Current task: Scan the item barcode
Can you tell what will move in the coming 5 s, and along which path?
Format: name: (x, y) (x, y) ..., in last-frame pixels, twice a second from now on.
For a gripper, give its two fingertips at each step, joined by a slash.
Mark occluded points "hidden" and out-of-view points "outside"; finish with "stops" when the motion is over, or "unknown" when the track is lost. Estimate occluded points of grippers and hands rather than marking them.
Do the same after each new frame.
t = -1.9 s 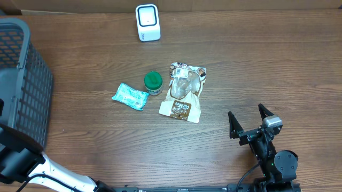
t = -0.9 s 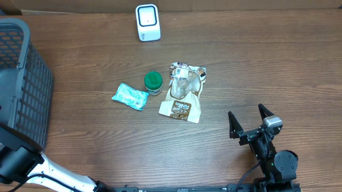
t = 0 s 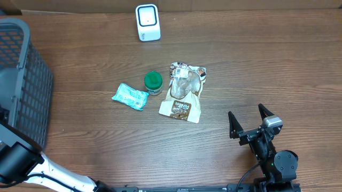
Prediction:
small orange tissue pack: hidden hidden hidden hidden (114, 81) (126, 92) (138, 103) hidden hidden hidden (137, 114)
robot's left gripper: outside/(3, 128) (3, 135)/(3, 134) outside (48, 46)/(48, 46) (124, 87)/(124, 87) (142, 107)/(142, 107) (142, 110)/(142, 110) (136, 94)/(136, 94) (133, 97)/(134, 97) (136, 109)/(140, 110) (125, 94)/(140, 94)

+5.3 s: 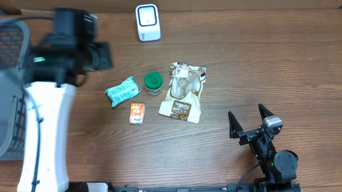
robot's left gripper: (86, 56)/(105, 53) outside outside outside outside outside outside outside outside outside/(2, 134) (3, 133)/(3, 133)

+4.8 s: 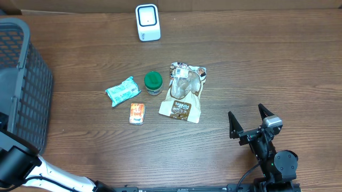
small teal tissue pack: hidden hidden hidden (150, 103) (159, 114) (160, 120) stops
robot's left gripper: (0, 137)/(0, 136) outside (28, 46)/(28, 46) (147, 89)/(147, 89) (164, 112)/(164, 112) (161, 112)/(163, 114) (148, 87)/(156, 90) (74, 71)/(91, 66) (57, 75)/(86, 65) (53, 76)/(83, 66) (53, 76)/(83, 66)

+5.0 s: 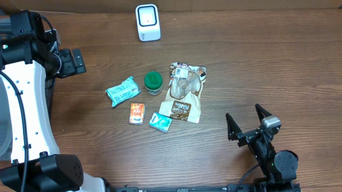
jar with green lid: (153, 83) (153, 83) (153, 83) (153, 83) (153, 83) (153, 83) (154, 84) (156, 84) hidden (160, 92) (160, 92)
robot's right gripper: (229, 114)/(255, 105) (220, 116)/(242, 104) (217, 87)/(240, 86) (200, 77)/(221, 77) (166, 62)/(190, 56) (146, 76)/(168, 66) (145, 85)/(162, 73) (152, 89)/(161, 78) (153, 99)/(162, 80) (146, 94)/(164, 79) (150, 93)/(166, 81)

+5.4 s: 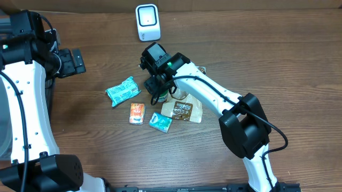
jar with green lid: (160, 91) (161, 92) (161, 94) (156, 81) (178, 52) (184, 50) (177, 47) (165, 35) (155, 11) (148, 6) (151, 6)
robot's right gripper: (152, 91)/(164, 81) (155, 95)/(168, 84) (156, 95)/(166, 87) (153, 75)/(163, 69) (190, 52)/(193, 49) (194, 52)/(195, 48) (191, 50)/(194, 47) (158, 27)/(173, 20) (152, 6)/outside (149, 19)/(154, 6) (154, 15)/(158, 3)

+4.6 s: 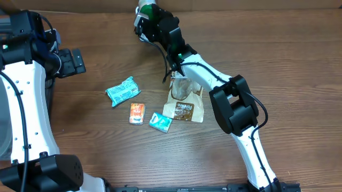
jar with green lid: (147, 6) (152, 6) (165, 14) (182, 25) (199, 36) (232, 66) (256, 83) (264, 85) stops
robot's right gripper: (149, 19)/(154, 7) (154, 16)/(158, 3) (153, 16)/(157, 4) (143, 18)/(153, 5) (193, 42)/(209, 33) (243, 65)/(259, 66) (250, 79)/(265, 82) (260, 82)/(275, 86) (254, 83)/(279, 91) (235, 59)/(258, 67) (210, 78)/(227, 84)

